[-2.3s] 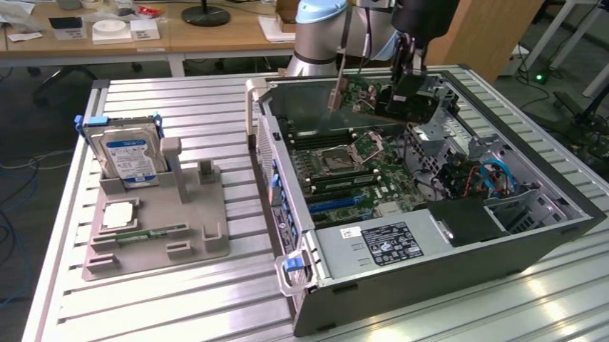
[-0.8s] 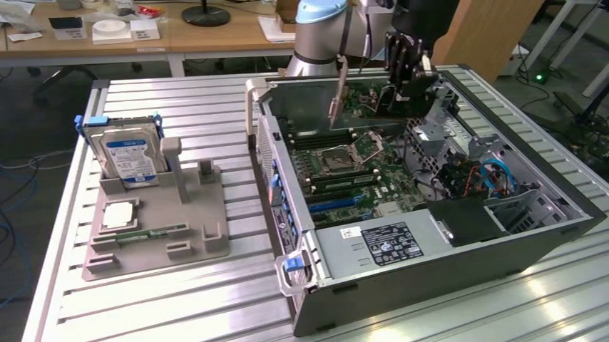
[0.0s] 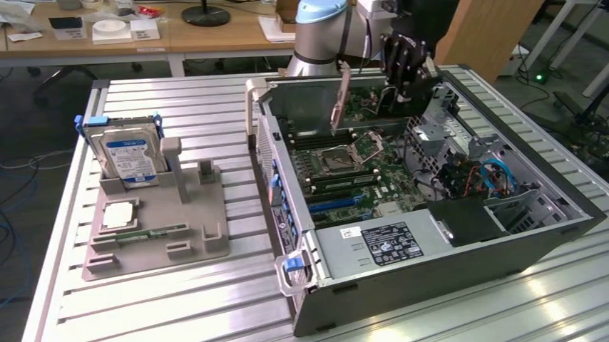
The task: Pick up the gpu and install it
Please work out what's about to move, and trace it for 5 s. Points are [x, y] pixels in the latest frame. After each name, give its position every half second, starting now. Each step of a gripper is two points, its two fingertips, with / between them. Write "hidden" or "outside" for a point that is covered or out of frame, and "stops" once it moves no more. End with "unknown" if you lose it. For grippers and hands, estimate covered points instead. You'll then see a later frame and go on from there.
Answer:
graphics card: [382, 103] [381, 104] [380, 106] [376, 109] [369, 113] [367, 117] [365, 121] [364, 123] [363, 126] [363, 128] [362, 132]
gripper: [389, 104]/[394, 111] [389, 105]/[394, 111] [388, 107]/[393, 114] [382, 111]/[387, 117] [376, 115]/[381, 122] [374, 119]/[379, 126] [372, 121]/[376, 128] [372, 124]/[376, 130] [369, 126]/[373, 133] [369, 128]/[374, 135] [370, 131]/[374, 138]

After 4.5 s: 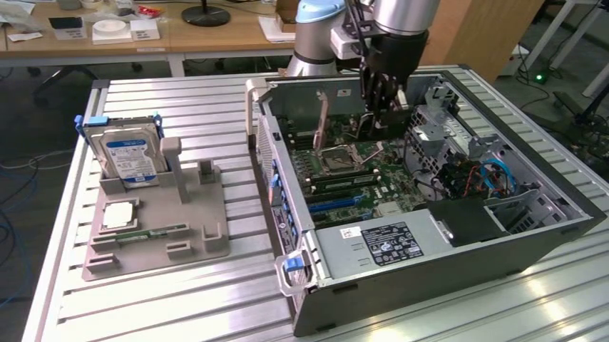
graphics card: [363, 128] [362, 132] [362, 135] [361, 139] [359, 142] [358, 146] [356, 149] [356, 154] [354, 158] [352, 162] [349, 166]
gripper: [369, 128]/[374, 135] [370, 131]/[374, 138] [372, 136]/[376, 143] [367, 139]/[371, 146] [367, 142]/[372, 149] [367, 146]/[372, 153] [362, 149]/[367, 157] [365, 155]/[370, 163] [364, 158]/[368, 166] [360, 162]/[364, 170] [357, 165]/[361, 173]

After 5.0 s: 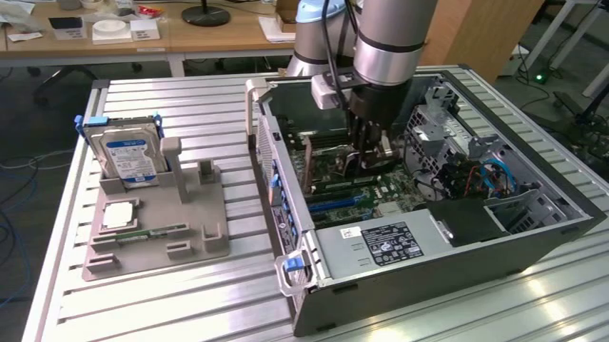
graphics card: [349, 166] [349, 168] [347, 170] [345, 173] [343, 176] [341, 178] [339, 180] [339, 181] stops
gripper: [357, 165]/[361, 173] [356, 167]/[360, 175] [354, 169]/[358, 177] [352, 172]/[356, 180] [351, 176]/[355, 183] [347, 179]/[351, 187] [347, 181]/[351, 188] [346, 182]/[350, 190] [345, 184]/[348, 192] stops

